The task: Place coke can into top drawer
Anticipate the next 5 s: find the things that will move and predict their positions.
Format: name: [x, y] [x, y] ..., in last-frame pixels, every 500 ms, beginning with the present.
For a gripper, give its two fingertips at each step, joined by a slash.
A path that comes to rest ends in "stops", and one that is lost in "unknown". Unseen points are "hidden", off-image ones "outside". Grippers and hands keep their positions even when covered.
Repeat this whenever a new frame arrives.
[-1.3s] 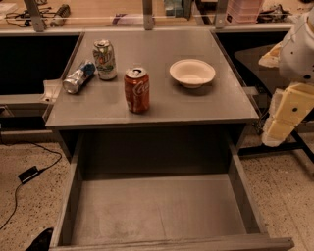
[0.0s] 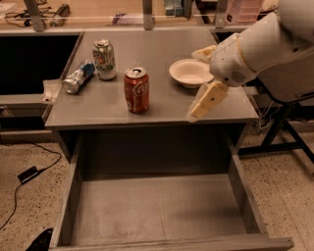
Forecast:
red coke can: [137, 91] [137, 91] [137, 91] [132, 94] [127, 97] [132, 111] [137, 126] [147, 145] [151, 158] [144, 166] [142, 183]
robot gripper: [193, 54]/[190, 119] [172, 59]/[166, 116] [151, 63]/[142, 114] [135, 69]/[128, 106] [119, 75]/[115, 99] [122, 89]/[121, 115] [125, 103]/[127, 132] [134, 123]/[138, 152] [137, 138]/[141, 165] [132, 147]/[136, 173] [131, 165]/[134, 190]

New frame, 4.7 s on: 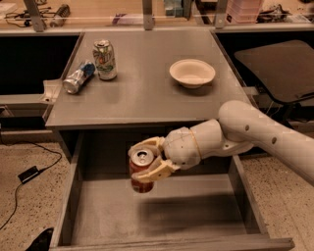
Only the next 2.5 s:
red coke can: [142, 170] [142, 184] [141, 186] [137, 192] [136, 195] [136, 197]
robot gripper: [130, 151]/[133, 176] [131, 166]/[134, 191] [130, 168]/[133, 195] [127, 175]/[129, 202] [126, 178]/[128, 206] [126, 179]/[128, 208]

